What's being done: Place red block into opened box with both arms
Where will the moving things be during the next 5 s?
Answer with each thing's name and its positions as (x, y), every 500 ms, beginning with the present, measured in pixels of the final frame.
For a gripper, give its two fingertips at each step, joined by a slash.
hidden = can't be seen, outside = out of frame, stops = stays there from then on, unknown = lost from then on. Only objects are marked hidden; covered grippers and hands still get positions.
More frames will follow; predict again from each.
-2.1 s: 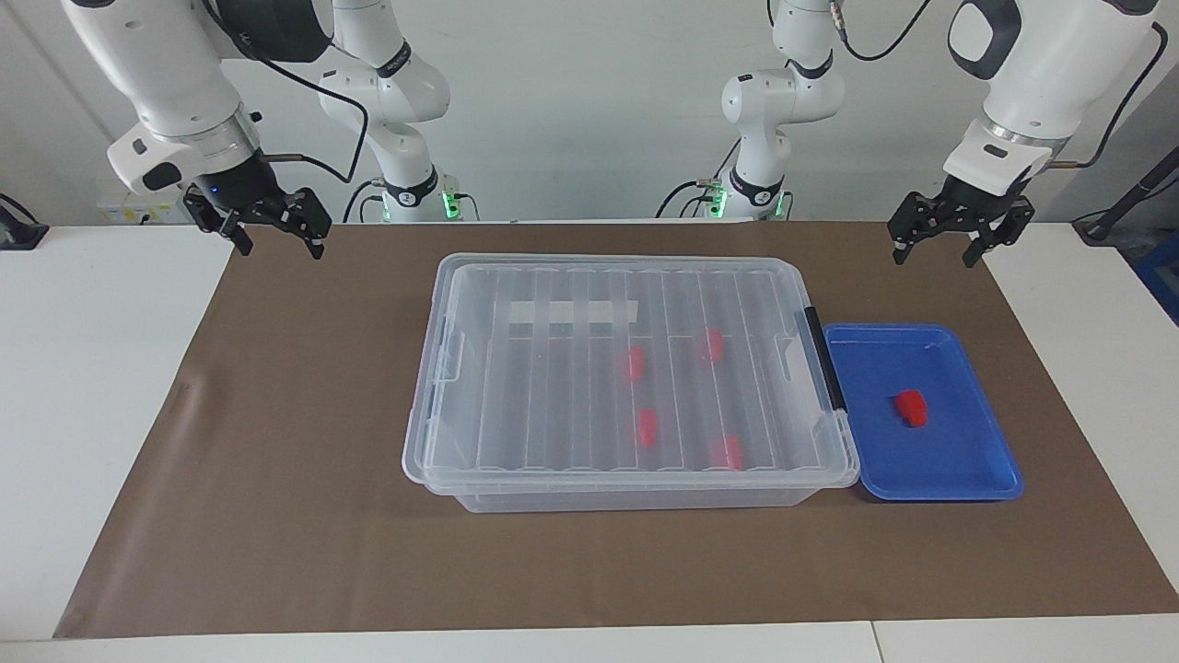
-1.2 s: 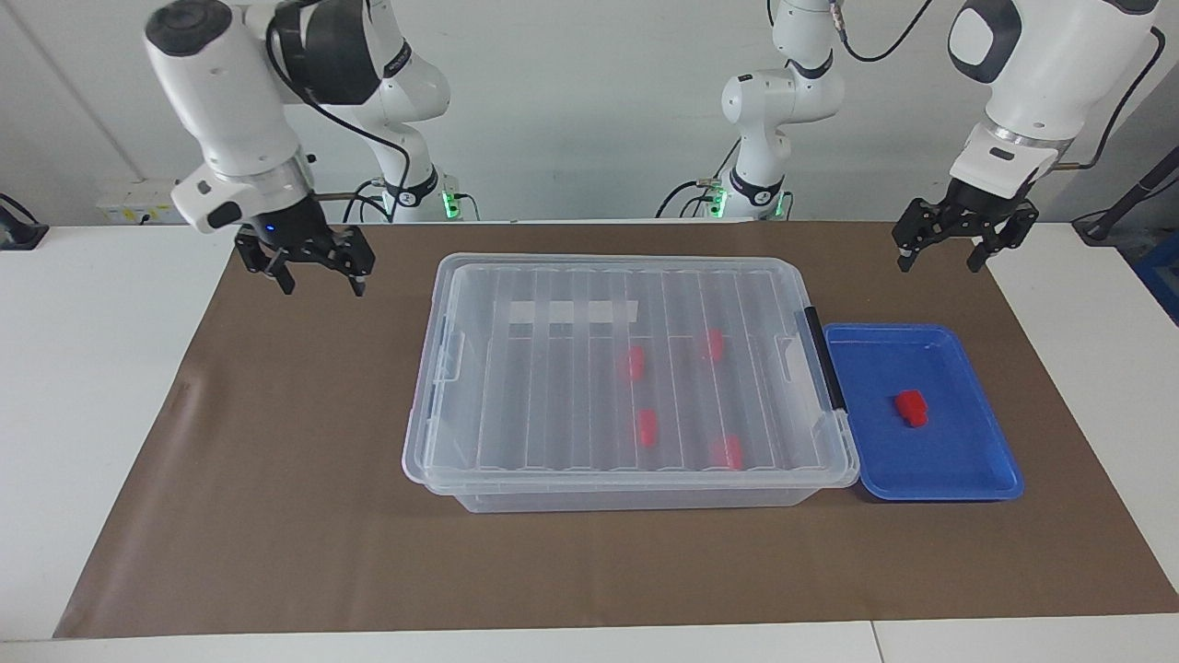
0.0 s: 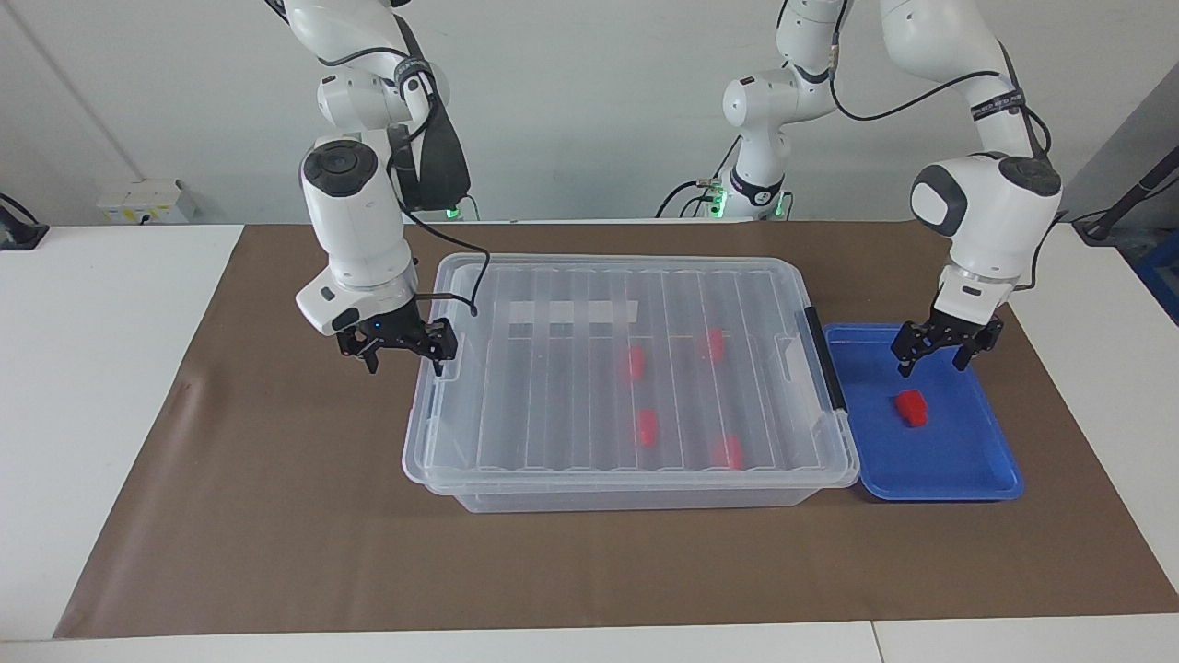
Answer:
clear plastic box lid: (626, 367) (605, 367) (575, 368) (537, 367) (521, 367) (498, 365) (477, 365) stops
red block: (910, 407) (910, 407) (914, 409) (917, 409) (930, 378) (886, 341) (797, 358) (759, 371) (738, 382) (729, 391) (726, 396)
robot's left gripper: (909, 374)/(960, 367) (892, 407)/(939, 400) (895, 419)/(935, 412) (906, 418)/(926, 415) (915, 383)/(935, 377) (868, 339)/(886, 331) (771, 371)/(789, 365) (747, 379)/(765, 374) (716, 392)/(736, 389) (718, 402)/(737, 399) (711, 402)/(747, 397)
robot's right gripper: (377, 369)/(437, 372) (346, 372)/(408, 378) (319, 372)/(382, 380) (281, 368)/(346, 376) (259, 365)/(326, 373) (235, 363)/(304, 369) (208, 360)/(280, 367) (203, 351)/(276, 358) (226, 294)/(298, 300) (232, 252)/(299, 261) (239, 252)/(303, 260)

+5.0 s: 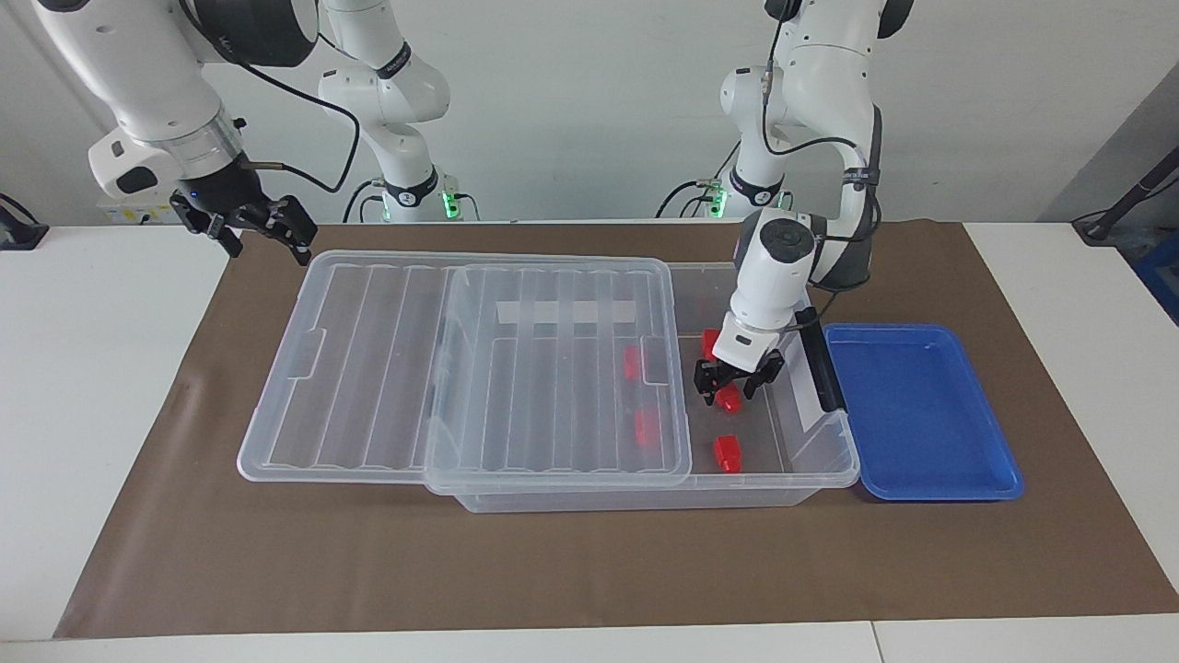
clear plastic box lid: (473, 365) (473, 365) (473, 365) (473, 365) (473, 365) (473, 365) (473, 365) (476, 365) (508, 366) (550, 367) (584, 367)
robot's left gripper: (711, 403)/(747, 397) (711, 405)/(754, 393) (731, 372)/(780, 356) (765, 356)/(814, 338) (861, 313)/(912, 294) (905, 282)/(965, 270) (944, 261)/(1008, 256) (920, 264)/(984, 262) (925, 249)/(989, 248) (922, 250)/(986, 248) (911, 251)/(976, 250)
robot's right gripper: (238, 252)/(303, 260) (237, 252)/(305, 260) (243, 255)/(311, 258) (244, 256)/(312, 259) (248, 270)/(282, 271) (201, 311)/(202, 311) (222, 362)/(223, 362) (262, 378)/(262, 378) (298, 382)/(298, 382) (344, 382)/(345, 382) (374, 380)/(375, 380)

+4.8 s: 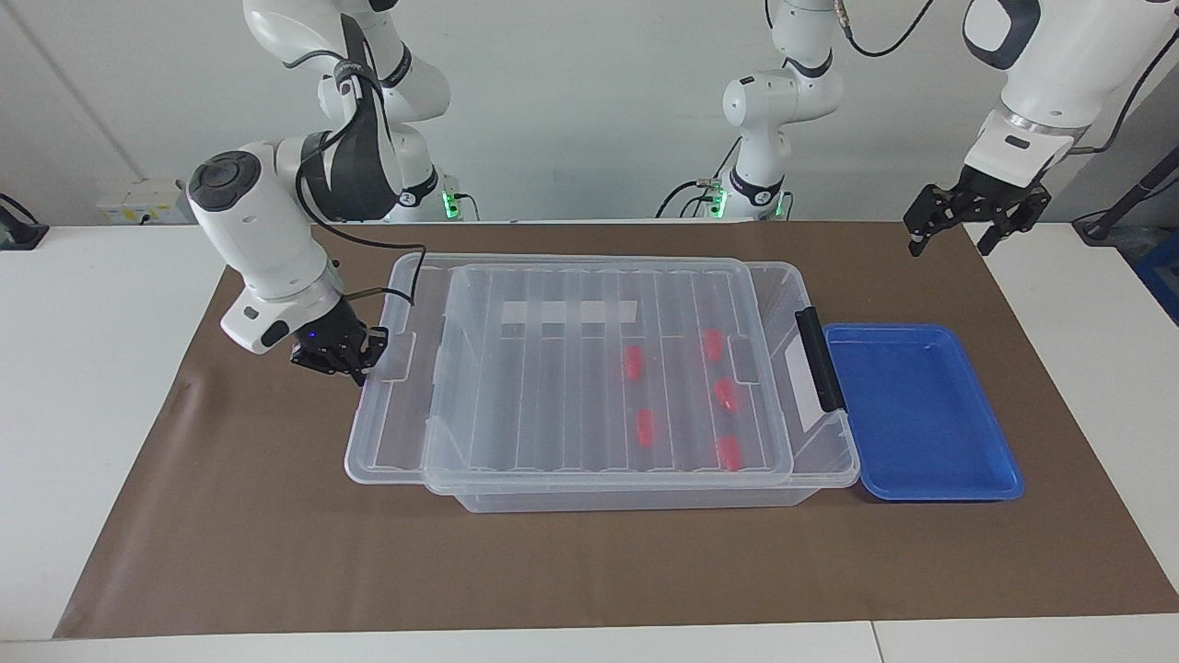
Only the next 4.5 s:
clear plastic box lid: (571, 367) (597, 366) (612, 365) stops
robot's left gripper: (920, 250)/(984, 249) (904, 252)/(969, 252) (903, 252)/(968, 252) stops
robot's right gripper: (363, 381)/(363, 381) (389, 379)/(390, 379) (403, 377)/(404, 377) (412, 376)/(412, 376) (396, 378)/(410, 376) (283, 342)/(349, 340) (245, 252)/(313, 254) (249, 242)/(316, 244) (249, 242)/(316, 244) (240, 240)/(308, 244)

